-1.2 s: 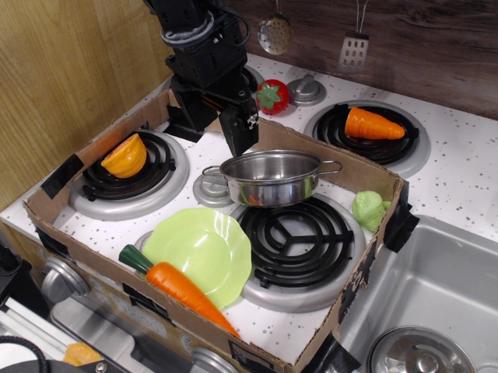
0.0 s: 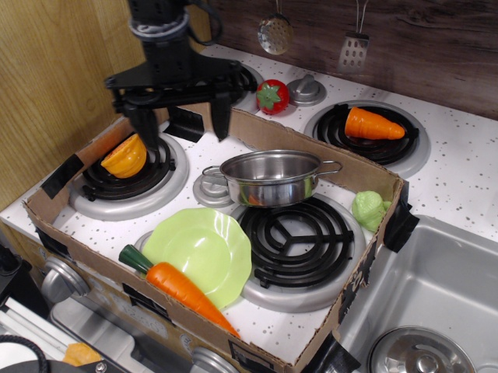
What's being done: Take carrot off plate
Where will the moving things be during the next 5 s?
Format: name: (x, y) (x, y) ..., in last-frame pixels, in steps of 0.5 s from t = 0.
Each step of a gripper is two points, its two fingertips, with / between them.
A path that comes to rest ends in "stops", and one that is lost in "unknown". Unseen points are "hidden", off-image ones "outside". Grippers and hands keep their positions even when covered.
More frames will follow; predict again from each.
orange carrot with green stem: (179, 289) (179, 289) (179, 289) (179, 290) (180, 292) (184, 292) (186, 292) (195, 263) (192, 216) (207, 200) (247, 204)
black robot gripper: (152, 150)/(222, 140) (143, 189)/(202, 165) (134, 228)/(182, 190) (126, 261)/(165, 213) (124, 273)/(163, 224) (131, 272)/(159, 235) (134, 267)/(153, 245) (142, 234)/(161, 215) (150, 180)/(172, 165) (178, 158)/(203, 146) (223, 157)/(248, 148)

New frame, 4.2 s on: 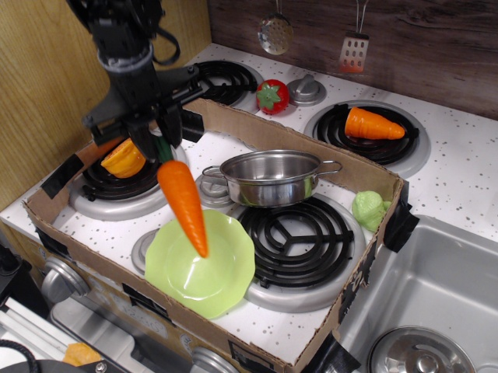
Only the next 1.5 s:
orange carrot with green stem: (182, 197) (223, 201) (264, 205) (305, 209)
black robot gripper: (151, 159)/(175, 145) (196, 157)/(221, 147) (241, 156)/(267, 148) (287, 155)/(312, 150)

